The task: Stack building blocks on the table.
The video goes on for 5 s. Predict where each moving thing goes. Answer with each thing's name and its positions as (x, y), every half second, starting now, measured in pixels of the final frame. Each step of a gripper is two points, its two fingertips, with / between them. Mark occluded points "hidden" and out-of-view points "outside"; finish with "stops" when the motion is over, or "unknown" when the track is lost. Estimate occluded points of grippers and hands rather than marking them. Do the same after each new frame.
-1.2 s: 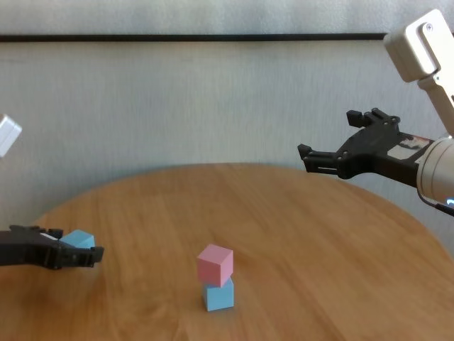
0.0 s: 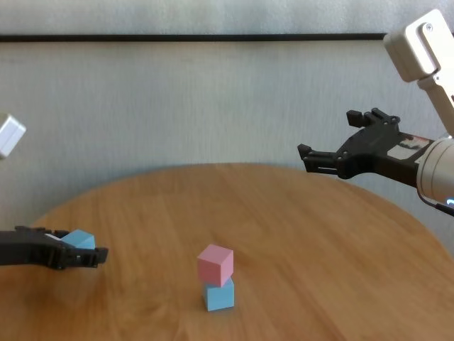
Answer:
light blue cube: (78, 247) (79, 248) (84, 247) (101, 234) (139, 217) (174, 211) (205, 227) (215, 239) (214, 238) (212, 241) (215, 242)
robot's left gripper: (72, 234)/(105, 249) (77, 236)/(99, 246) (82, 235)/(97, 242) (106, 216)/(119, 224) (149, 192)/(160, 203) (189, 191)/(198, 205) (217, 215)/(225, 229) (225, 219)/(232, 233) (222, 221)/(229, 234) stops

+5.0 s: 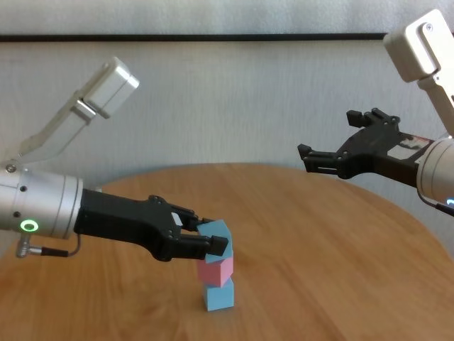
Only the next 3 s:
robot's left gripper: (222, 224)/(230, 238) (222, 222)/(232, 240) (221, 206)/(239, 234) (212, 167)/(239, 197) (171, 145)/(205, 171) (142, 147)/(180, 172) (131, 157)/(171, 181)

